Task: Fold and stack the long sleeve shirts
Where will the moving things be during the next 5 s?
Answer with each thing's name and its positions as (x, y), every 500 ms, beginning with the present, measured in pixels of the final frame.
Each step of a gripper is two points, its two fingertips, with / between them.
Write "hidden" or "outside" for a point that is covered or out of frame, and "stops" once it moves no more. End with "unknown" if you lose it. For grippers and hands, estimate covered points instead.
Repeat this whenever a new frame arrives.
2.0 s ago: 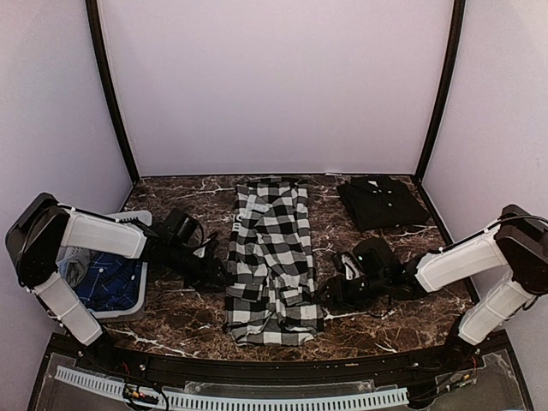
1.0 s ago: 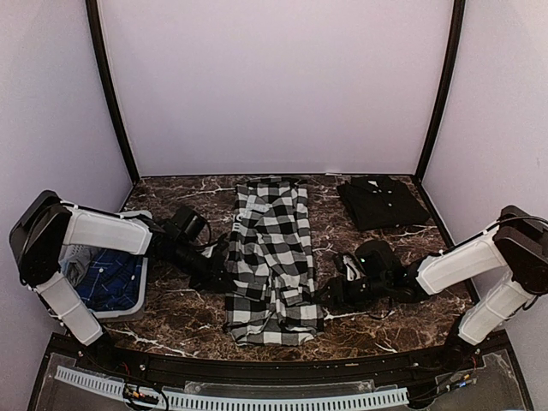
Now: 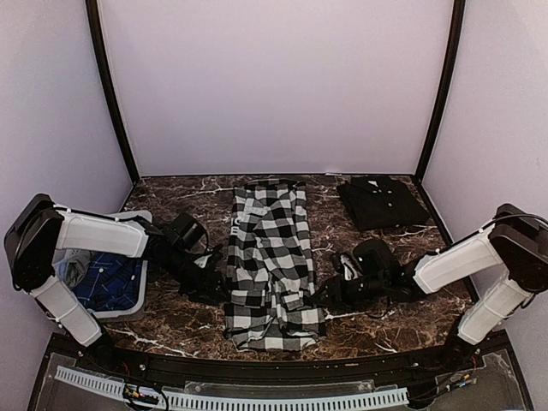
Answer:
black and white plaid shirt: (272, 267) (272, 267) (273, 268) (273, 269) (273, 267) (269, 246) (266, 227) (265, 232) (265, 237) (265, 245) (265, 250)
robot's left gripper: (219, 303)/(230, 300) (224, 305)/(233, 302) (232, 310)/(236, 308) (235, 309)/(236, 309) (237, 293)/(237, 293) (239, 260)/(239, 259) (237, 230)/(237, 230) (236, 231)/(236, 230) (232, 254)/(232, 253) (226, 271)/(226, 271) (222, 270)/(231, 257)
robot's right gripper: (311, 300)/(321, 304) (308, 300)/(317, 303) (307, 303)/(313, 305) (311, 305)/(311, 305) (308, 295)/(308, 295) (297, 260)/(297, 260) (293, 224)/(293, 224) (295, 224)/(295, 224) (300, 250)/(300, 250) (302, 269)/(302, 269) (298, 264)/(305, 270)

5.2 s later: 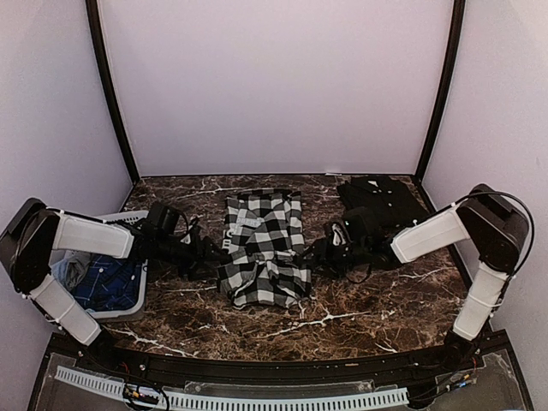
robot's left gripper: (215, 272)/(228, 258) (208, 278)/(219, 270) (211, 282)/(221, 276) (212, 295)/(222, 290) (218, 309)/(229, 305) (222, 316)/(234, 315) (229, 305)/(237, 305) (233, 275)/(233, 275) (227, 244)/(232, 243) (207, 218)/(226, 212) (211, 225)/(219, 222)
robot's right gripper: (298, 260)/(309, 269) (286, 257)/(292, 258) (277, 254)/(283, 254) (268, 233)/(285, 231) (292, 243)/(313, 239) (299, 292)/(318, 284) (291, 302)/(308, 294) (292, 278)/(292, 278) (287, 242)/(297, 240) (295, 227)/(316, 225) (280, 243)/(289, 241)

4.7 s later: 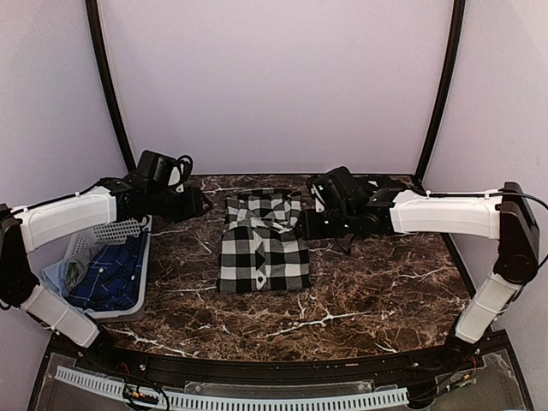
robot's left gripper: (200, 212)/(213, 207) (237, 236)/(243, 235) (250, 240)/(255, 239) (248, 230)/(255, 229) (236, 221)/(243, 219) (227, 242)/(234, 240) (220, 262)/(226, 261) (212, 291)/(218, 289) (214, 291)/(220, 290) (217, 295)/(223, 293) (217, 293)/(224, 291)
robot's right gripper: (296, 228)/(311, 226) (274, 244)/(281, 243) (281, 242)/(289, 242) (285, 232)/(295, 232) (293, 237)/(303, 237) (290, 243)/(299, 242) (301, 244)/(311, 243) (307, 281)/(317, 279) (305, 284)/(315, 283) (302, 287)/(311, 286) (302, 287)/(310, 286)

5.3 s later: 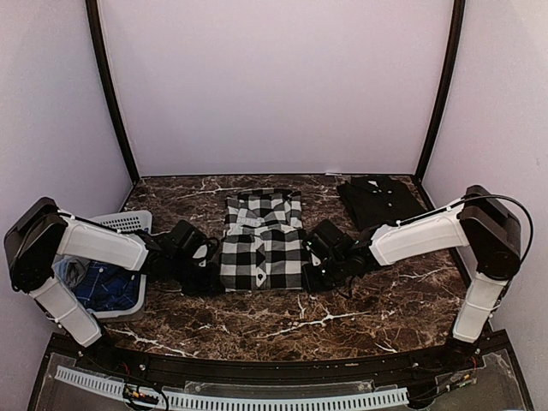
black and white plaid shirt: (264, 241) (265, 249) (265, 255) (267, 252) (268, 253) (269, 262) (268, 268) (265, 271) (265, 259) (269, 252) (271, 249)
robot's left gripper: (224, 291)/(224, 291) (222, 295)/(223, 295) (212, 298)/(212, 298) (219, 243)/(220, 242) (239, 219)/(239, 219) (241, 227)/(241, 227) (229, 258)/(229, 258) (222, 240)/(222, 240) (224, 225)/(224, 225) (230, 220)/(231, 220) (236, 223)/(237, 223)
robot's right gripper: (304, 286)/(307, 286) (310, 287)/(310, 287) (312, 298)/(312, 298) (302, 230)/(302, 230) (303, 217)/(303, 217) (305, 230)/(305, 230) (312, 267)/(312, 267) (312, 253)/(312, 253) (311, 240)/(311, 240) (313, 225)/(313, 225) (311, 225)/(312, 226)

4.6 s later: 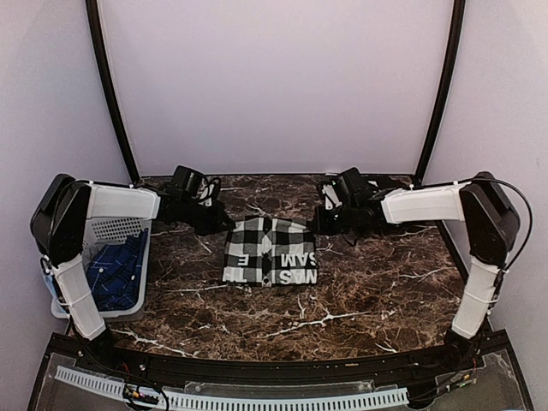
black and white plaid shirt: (271, 252) (271, 248) (271, 247) (271, 247) (271, 247) (268, 244) (266, 244) (266, 245) (276, 263) (280, 269) (280, 269)
robot's left gripper: (234, 226)/(234, 226) (231, 223)/(235, 221) (216, 203)/(226, 199) (255, 221)/(262, 219) (261, 226)/(267, 224) (252, 225)/(258, 223) (233, 225)/(240, 223) (224, 227)/(230, 225) (242, 236)/(247, 234) (234, 225)/(243, 222) (242, 263)/(250, 260)
robot's right gripper: (310, 227)/(310, 227) (310, 223)/(317, 224) (294, 212)/(302, 212) (286, 219)/(293, 219) (288, 208)/(296, 208) (278, 211)/(290, 210) (288, 214)/(298, 213) (289, 220)/(300, 219) (313, 244)/(325, 244) (318, 236)/(330, 236) (310, 268)/(321, 268)

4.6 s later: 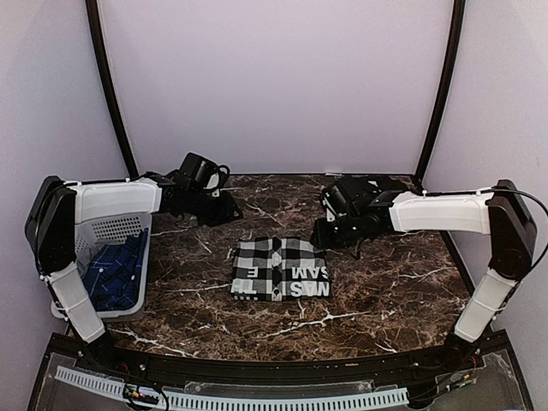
black and white plaid shirt: (280, 269) (280, 269) (280, 269) (280, 269) (281, 269) (278, 268) (269, 264) (243, 256) (227, 240) (223, 236) (222, 236)
robot's left gripper: (234, 220)/(243, 217) (241, 270)/(250, 267) (232, 264)/(241, 262) (228, 263)/(239, 260) (231, 274)/(244, 270) (244, 277)/(247, 276) (232, 258)/(233, 257) (211, 242)/(213, 242) (212, 217)/(213, 217) (206, 210)/(207, 209) (205, 211)/(205, 211)
robot's right gripper: (311, 241)/(323, 241) (314, 276)/(325, 275) (313, 262)/(324, 261) (315, 268)/(324, 268) (315, 271)/(324, 270) (314, 271)/(324, 270) (309, 255)/(319, 255) (288, 262)/(293, 262) (258, 267)/(262, 267) (263, 270)/(268, 270) (258, 250)/(263, 250)

